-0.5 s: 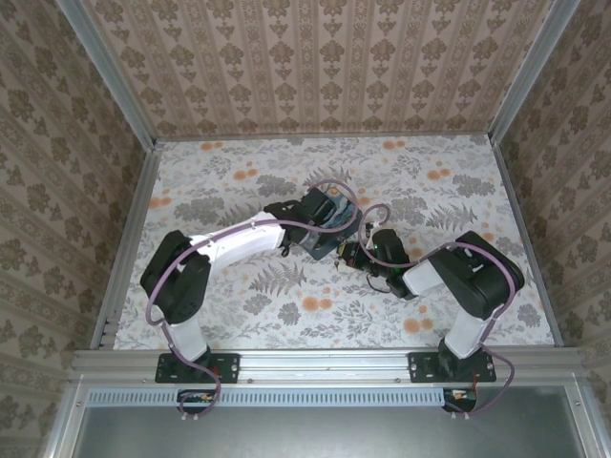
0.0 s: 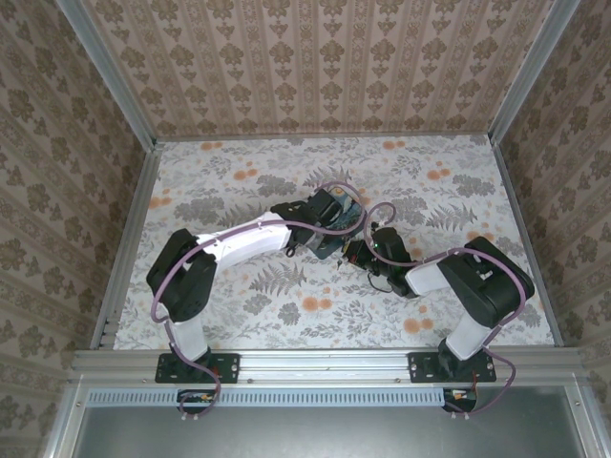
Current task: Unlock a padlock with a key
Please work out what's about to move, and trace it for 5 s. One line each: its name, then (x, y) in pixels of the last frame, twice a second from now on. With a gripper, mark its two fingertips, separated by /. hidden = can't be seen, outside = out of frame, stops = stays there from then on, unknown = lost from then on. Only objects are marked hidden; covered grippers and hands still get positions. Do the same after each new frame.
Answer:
small blue padlock: (345, 252) (350, 244) (355, 235) (359, 239) (363, 244) (363, 248) (364, 248) (366, 245) (370, 240) (381, 233) (354, 260)
small silver key: (340, 263) (344, 254) (349, 245) (354, 248) (358, 254) (357, 260) (361, 258) (362, 255) (365, 249) (373, 239) (351, 270)
robot's left gripper: (294, 219)/(314, 230) (296, 219)/(316, 231) (299, 219)/(318, 230) (294, 230)/(311, 241) (288, 224)/(306, 235) (302, 214)/(322, 225) (312, 218)/(330, 231) (313, 218)/(331, 231) (315, 217)/(332, 230) (316, 217)/(333, 230) (312, 201)/(331, 212)
robot's right gripper: (347, 246)/(348, 246) (348, 243)/(348, 244) (353, 232)/(354, 232) (367, 230)/(368, 231) (363, 240)/(364, 240) (364, 245)/(365, 245) (365, 246)/(366, 246) (367, 241)/(368, 241) (368, 236)/(368, 236) (378, 229)/(379, 229) (364, 250)/(365, 250)

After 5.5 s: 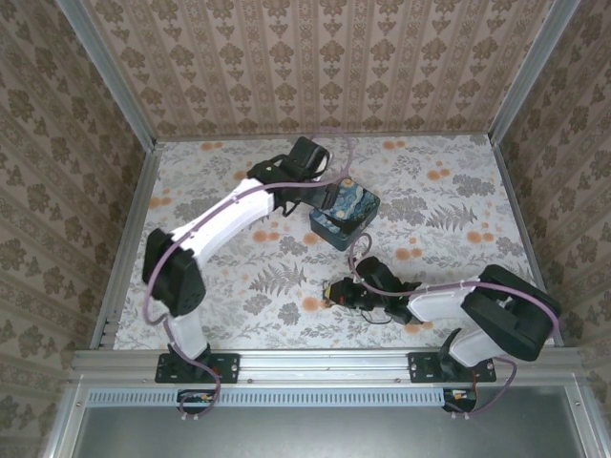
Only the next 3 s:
robot's left gripper: (305, 183)/(330, 192) (268, 208)/(297, 214) (186, 217)/(223, 209) (160, 220)/(195, 210) (181, 222)/(215, 219) (182, 213)/(215, 212) (183, 213)/(216, 212)
robot's right gripper: (327, 291)/(328, 291) (335, 269)/(351, 276) (398, 212)/(428, 223) (446, 209)/(480, 224) (434, 211)/(468, 220) (413, 209)/(446, 209) (411, 208)/(444, 208)

